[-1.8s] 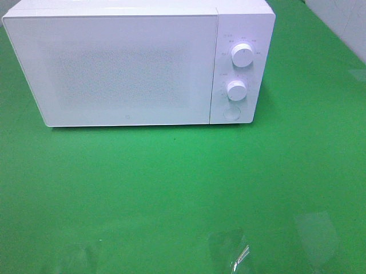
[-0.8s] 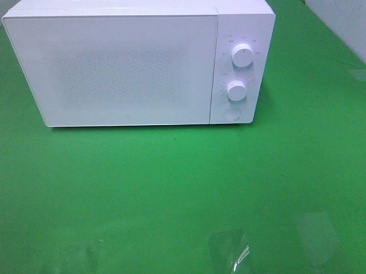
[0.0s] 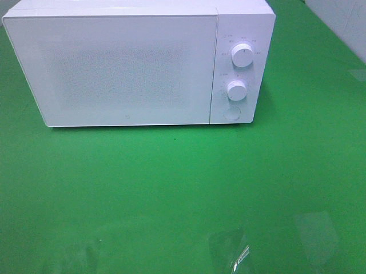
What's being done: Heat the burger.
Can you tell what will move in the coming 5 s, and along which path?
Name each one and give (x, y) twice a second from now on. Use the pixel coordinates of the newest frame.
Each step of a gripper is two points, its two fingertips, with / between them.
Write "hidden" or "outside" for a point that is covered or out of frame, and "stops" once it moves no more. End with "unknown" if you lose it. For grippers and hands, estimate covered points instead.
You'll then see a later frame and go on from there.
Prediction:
right gripper: outside outside outside (353, 62)/(354, 84) (325, 81)/(319, 107) (279, 96)/(267, 121) (248, 88)/(240, 114) (248, 83)/(250, 108) (250, 113)/(249, 125) (249, 134)/(246, 137) (242, 122)/(240, 125)

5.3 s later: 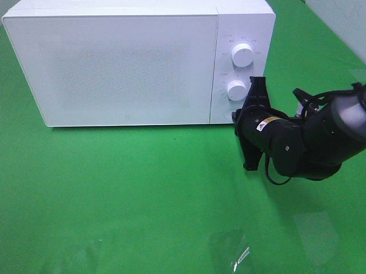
white microwave door: (117, 70) (117, 70) (117, 70) (117, 70) (107, 83) (87, 109) (69, 123) stops
right gripper: (238, 115)/(236, 118) (232, 113)/(230, 116) (232, 112)/(230, 115) (231, 111)/(229, 115) (230, 111)/(229, 114) (230, 111)/(229, 114) (232, 110)/(230, 114) (229, 119)/(227, 122) (228, 126)/(225, 130) stops

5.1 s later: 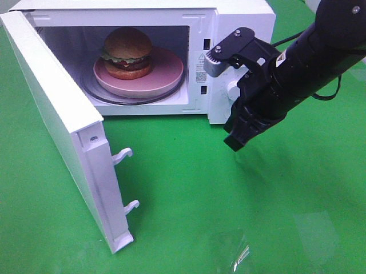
pink plate: (138, 72) (138, 72) (138, 72) (138, 72) (138, 72) (138, 72) (138, 72) (138, 71) (139, 72) (141, 75) (142, 80)
burger: (127, 53) (127, 53) (127, 53) (127, 53) (127, 53) (127, 53) (127, 53) (127, 53) (128, 54) (130, 57) (129, 62)
right gripper: (228, 124)/(226, 128) (233, 130)/(232, 133) (237, 145)/(235, 148) (199, 118)/(199, 126) (170, 104)/(171, 114) (153, 99)/(153, 113) (145, 97)/(145, 115) (147, 95)/(147, 109) (148, 94)/(148, 100) (151, 97)/(151, 103) (155, 101)/(156, 107)

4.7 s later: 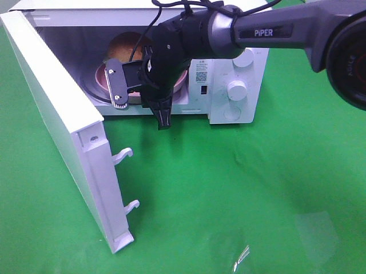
pink plate: (141, 77) (142, 82) (138, 81) (156, 90) (175, 99) (201, 111) (262, 120) (335, 117) hidden hidden hidden
burger: (130, 58) (128, 65) (122, 64) (142, 72) (161, 79) (187, 88) (246, 89) (320, 85) hidden hidden hidden
right gripper: (152, 99)/(152, 104) (158, 103)/(158, 109) (161, 102)/(162, 107) (187, 110)/(188, 116) (213, 118)/(213, 124) (247, 128)/(248, 135) (319, 139)/(320, 147) (359, 138)/(359, 147) (365, 148)/(365, 156) (365, 166)/(365, 174) (365, 182)/(365, 190)

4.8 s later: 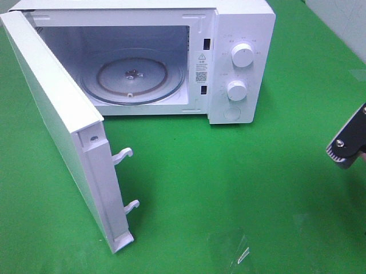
right gripper: (365, 177)/(365, 185) (365, 190)/(365, 198) (365, 203)/(365, 211) (346, 200)/(347, 209) (315, 180)/(312, 194) (284, 159)/(276, 180) (306, 162)/(294, 185) (341, 170)/(326, 194) outside outside outside

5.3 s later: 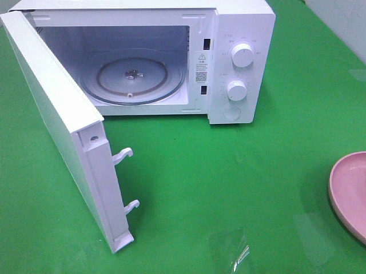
white microwave door: (69, 123) (69, 123) (69, 123) (69, 123) (69, 123) (69, 123) (69, 123) (69, 123) (94, 105) (114, 85) (117, 74)
left gripper: outside outside outside outside outside outside outside (28, 79)/(30, 107) (57, 78)/(62, 105) (101, 67)/(110, 91) (135, 53)/(148, 73)

